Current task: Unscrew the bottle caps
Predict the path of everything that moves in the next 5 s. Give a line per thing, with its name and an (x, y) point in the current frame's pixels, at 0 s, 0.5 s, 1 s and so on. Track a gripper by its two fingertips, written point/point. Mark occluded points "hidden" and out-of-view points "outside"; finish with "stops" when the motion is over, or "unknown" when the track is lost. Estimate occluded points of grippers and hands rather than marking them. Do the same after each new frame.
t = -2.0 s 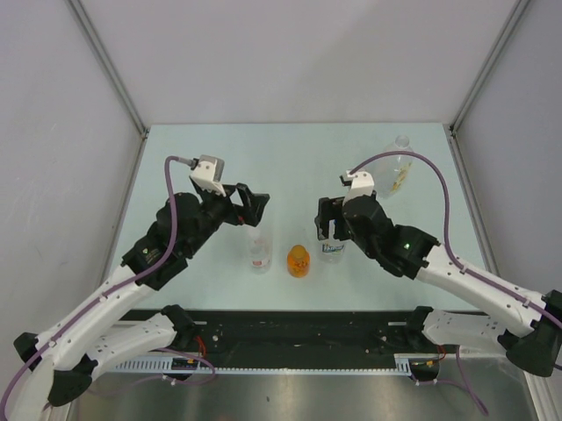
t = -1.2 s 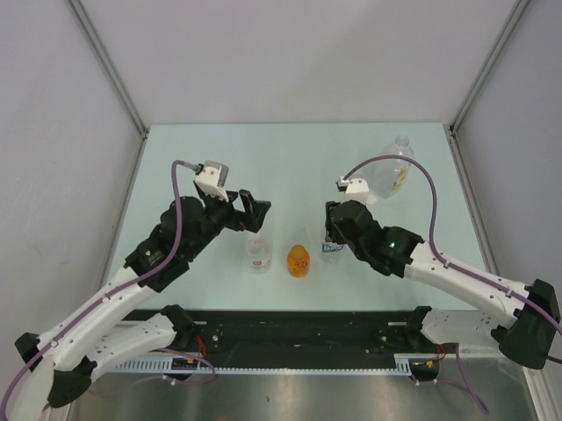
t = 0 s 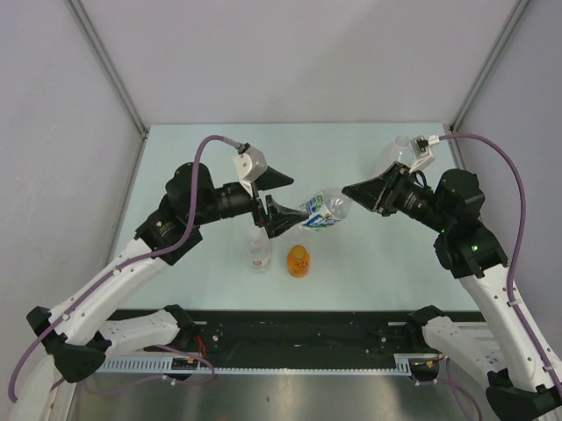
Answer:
clear water bottle with blue-green label: (323, 210) (317, 217) (313, 224) (312, 219) (314, 217) (317, 212) (321, 205) (319, 198) (318, 197) (318, 203) (317, 215)
robot's left gripper: (294, 181)/(308, 214) (308, 198)/(316, 230) (319, 211)/(321, 243) (321, 210)/(327, 241) (321, 217)/(325, 237) (318, 209)/(325, 229) (317, 195)/(333, 215) (312, 192)/(331, 209) (313, 192)/(331, 209) (313, 194)/(331, 211) (325, 211)/(333, 235)
robot's right gripper: (345, 189)/(350, 189) (343, 194)/(347, 193) (336, 198)/(340, 197) (329, 197)/(335, 195) (332, 196)/(338, 194) (339, 180)/(357, 176) (341, 168)/(360, 172) (336, 170)/(352, 173) (332, 169)/(349, 172) (336, 172)/(344, 173) (334, 192)/(341, 186)

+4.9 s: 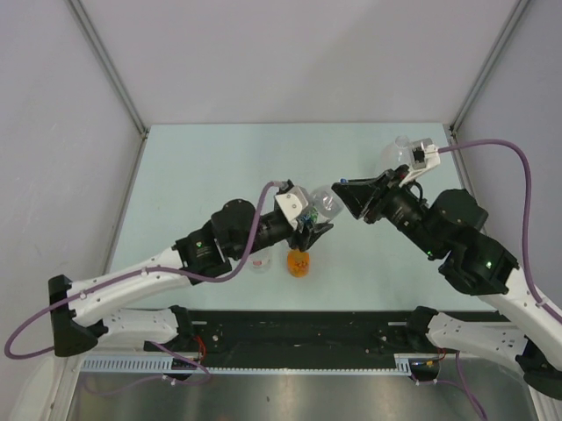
clear water bottle with blue-green label: (318, 210) (314, 233) (310, 256) (314, 258) (321, 232) (321, 202) (319, 194) (320, 196) (322, 199) (322, 217) (318, 249)
blue and white bottle cap: (342, 184) (342, 212) (341, 240) (344, 244) (349, 214) (344, 178) (338, 169) (342, 170) hidden (348, 194) (348, 227)
robot's left gripper: (320, 204)/(333, 225) (328, 238)/(323, 263) (330, 266)/(312, 285) (328, 274)/(308, 291) (337, 240)/(328, 264) (325, 196)/(336, 217) (312, 190)/(331, 208) (315, 192)/(333, 210) (316, 193)/(334, 212) (329, 211)/(337, 235) (336, 255)/(324, 277)
robot's right gripper: (336, 183)/(344, 181) (329, 220)/(331, 208) (334, 252)/(331, 236) (334, 260)/(329, 244) (340, 248)/(339, 206) (351, 193)/(367, 171) (344, 166)/(362, 166) (334, 169)/(350, 169) (338, 170)/(345, 170) (341, 191)/(346, 185) (341, 234)/(340, 221)

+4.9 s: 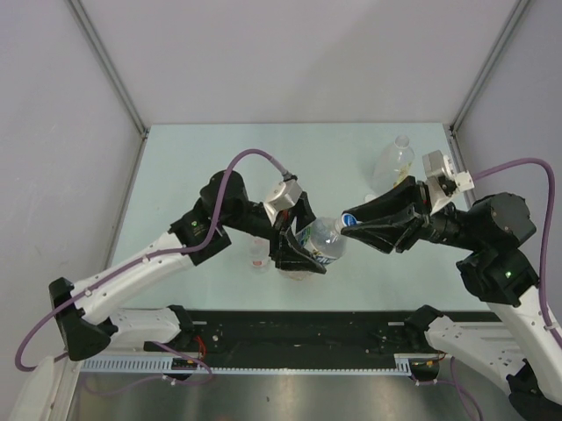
clear water bottle with blue-green label: (318, 245) (320, 262) (320, 265) (318, 238) (316, 210) (314, 183) (323, 195) (321, 195) (321, 196) (323, 202) (328, 231)
blue and white bottle cap: (347, 221) (352, 247) (353, 252) (345, 219) (338, 187) (330, 154) (343, 170) hidden hidden hidden (358, 210)
robot's left gripper: (335, 247)/(327, 270) (338, 270)/(318, 287) (334, 277)/(313, 289) (336, 265)/(316, 278) (342, 221)/(337, 243) (316, 183)/(330, 200) (316, 191)/(334, 209) (314, 191)/(333, 208) (315, 191)/(333, 208) (317, 193)/(335, 211) (343, 233)/(342, 258)
robot's right gripper: (340, 225)/(340, 213) (347, 253)/(343, 238) (347, 261)/(342, 246) (350, 257)/(342, 227) (346, 220)/(350, 185) (356, 179)/(374, 163) (349, 161)/(368, 161) (338, 168)/(356, 167) (335, 169)/(346, 170) (337, 172)/(343, 172) (349, 215)/(352, 205)

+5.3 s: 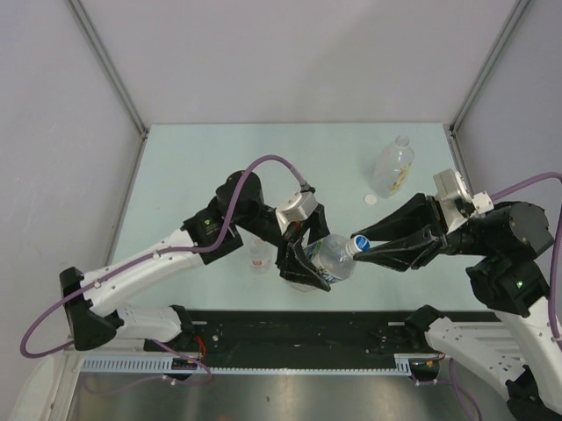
clear water bottle with blue-green label: (326, 261) (327, 274) (327, 260) (326, 245) (314, 223) (297, 196) (286, 192) (285, 194) (288, 195) stops
blue and white bottle cap: (359, 244) (362, 261) (368, 257) (376, 237) (387, 157) hidden hidden hidden hidden hidden (359, 223)
robot's left gripper: (344, 265)/(331, 288) (345, 281)/(326, 299) (345, 281)/(325, 299) (343, 250)/(331, 269) (323, 223)/(322, 247) (301, 194)/(312, 213) (287, 192)/(301, 209) (287, 196)/(301, 213) (290, 197)/(303, 213) stops
robot's right gripper: (352, 249)/(350, 236) (356, 269)/(350, 255) (360, 275)/(353, 260) (369, 243)/(367, 228) (377, 168)/(385, 168) (370, 207)/(378, 208) (361, 214)/(368, 217) (360, 223)/(367, 226) (359, 220)/(366, 223) (353, 220)/(367, 224) (351, 206)/(369, 211)

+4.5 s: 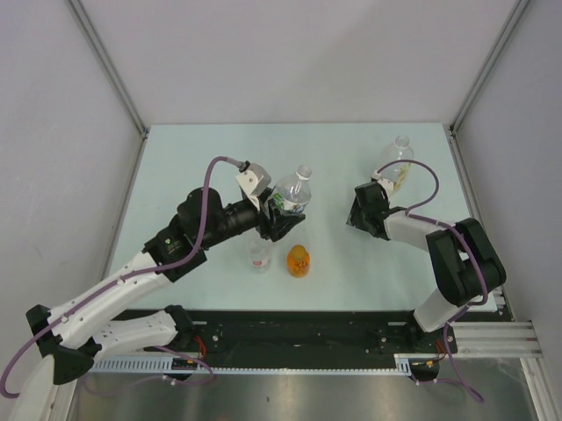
clear water bottle with blue-green label: (290, 196) (292, 197) (303, 210) (316, 225) (317, 222) (317, 220) (328, 192) (341, 163) (345, 172) stops
robot's left gripper: (291, 198)/(304, 214) (292, 198)/(306, 215) (307, 212)/(315, 232) (322, 223)/(327, 243) (324, 220)/(329, 239) (324, 220)/(329, 239) (295, 189)/(314, 219) (241, 174)/(273, 194) (240, 191)/(271, 210) stops
robot's right gripper: (353, 220)/(367, 224) (351, 202)/(369, 207) (361, 170)/(377, 173) (343, 195)/(354, 189) (329, 206)/(342, 201) (335, 199)/(340, 197) (345, 178)/(351, 176) (350, 141)/(360, 142) (353, 148)/(362, 149) (349, 150)/(357, 151) (351, 146)/(359, 147)

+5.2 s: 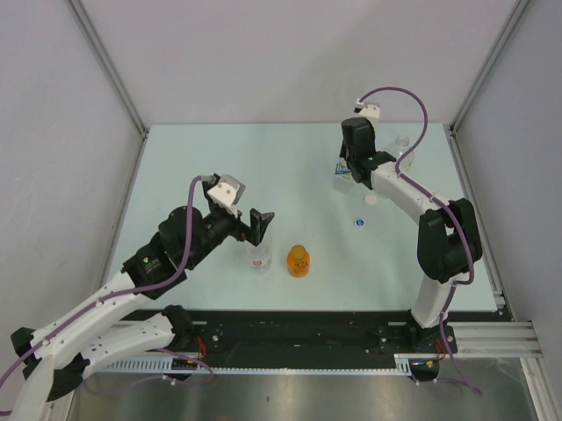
small orange bottle: (299, 261) (299, 261) (299, 261) (299, 261) (299, 261) (299, 261) (299, 261) (299, 261) (298, 261) (325, 211) (324, 218)
robot's left gripper: (243, 193)/(273, 212) (243, 193)/(273, 213) (244, 194)/(274, 213) (245, 195)/(275, 215) (241, 196)/(272, 212) (232, 194)/(265, 208) (234, 194)/(265, 209) (235, 195)/(266, 210) (235, 195)/(267, 211) (254, 190)/(282, 209) (299, 188)/(308, 217)
robot's right gripper: (351, 146)/(359, 147) (343, 148)/(361, 150) (343, 147)/(362, 149) (343, 145)/(363, 147) (312, 213)/(332, 207) (289, 257)/(311, 244) (289, 259)/(310, 247) (292, 257)/(308, 249) (294, 254)/(305, 248) (332, 205)/(344, 202) (337, 207)/(345, 206)

